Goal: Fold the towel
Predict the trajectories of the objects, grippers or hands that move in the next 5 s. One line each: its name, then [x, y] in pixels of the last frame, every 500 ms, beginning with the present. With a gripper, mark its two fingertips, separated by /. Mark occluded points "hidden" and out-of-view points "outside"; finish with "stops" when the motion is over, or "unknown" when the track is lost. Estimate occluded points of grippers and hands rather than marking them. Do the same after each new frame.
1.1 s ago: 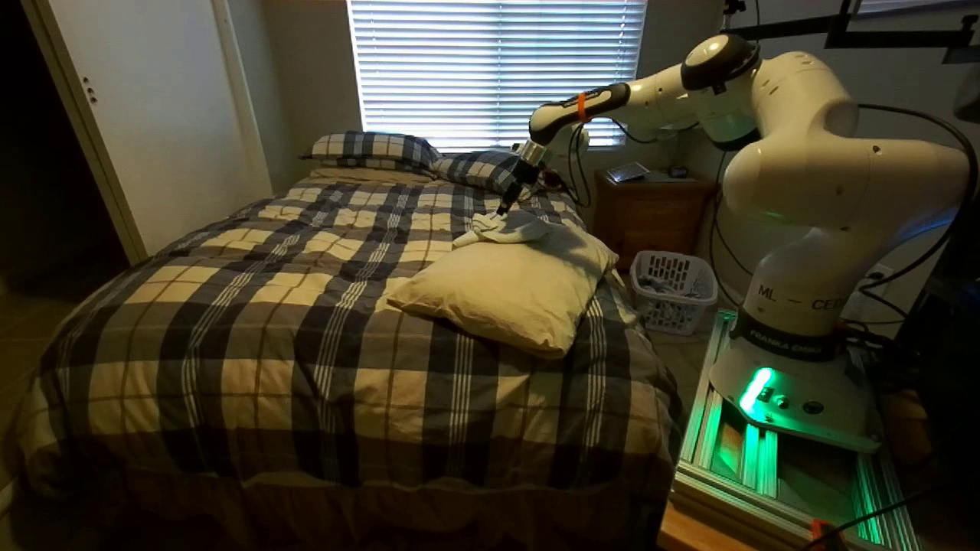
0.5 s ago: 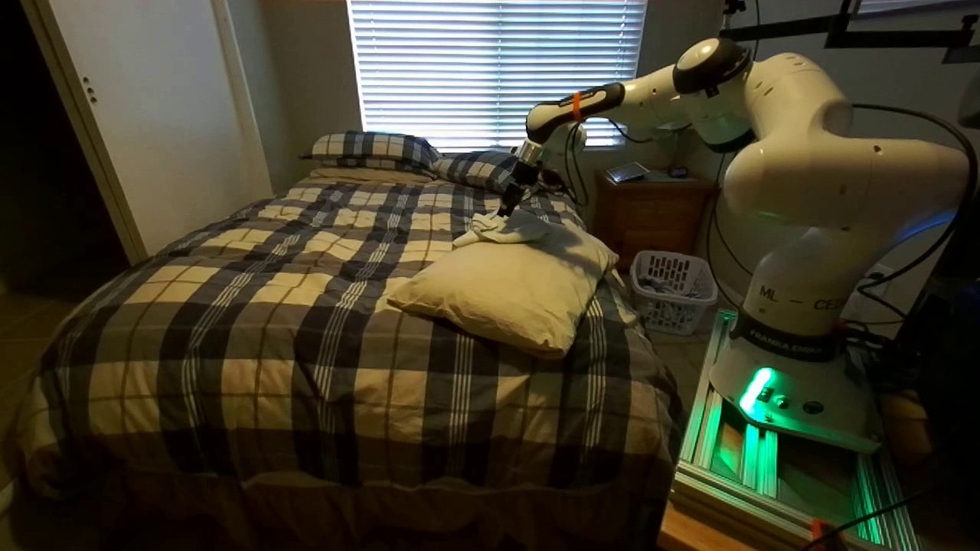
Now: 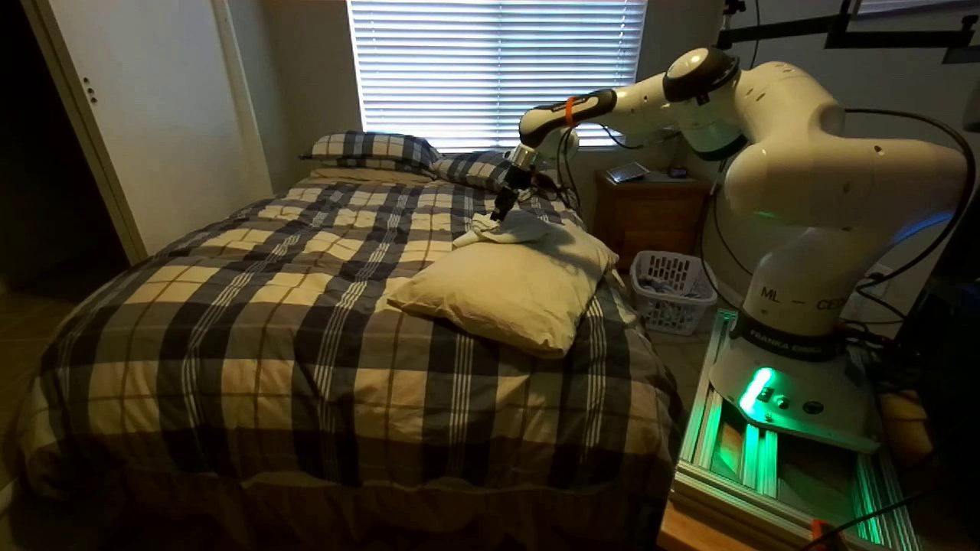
gripper: [502, 221]/[495, 221] [498, 227]/[491, 227] [493, 226]/[486, 225] [497, 227]/[490, 228] [495, 229]/[488, 229] [483, 224]/[476, 221] [475, 223]/[467, 219] [468, 215]/[461, 210] [479, 211]/[470, 213] [493, 193]/[481, 200] [512, 176]/[497, 181]

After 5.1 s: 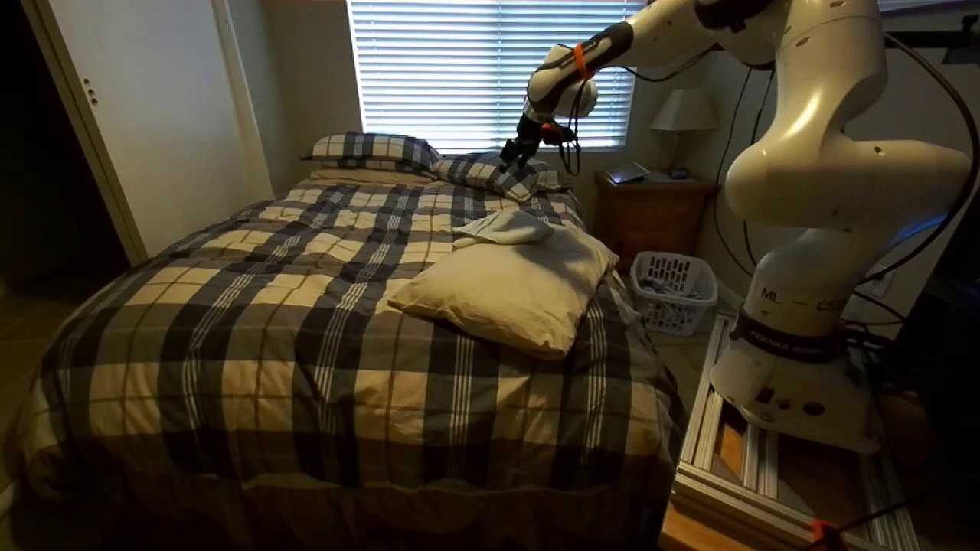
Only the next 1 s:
gripper: [519, 168]/[503, 172] [537, 148]/[517, 150] [543, 145]/[522, 147]

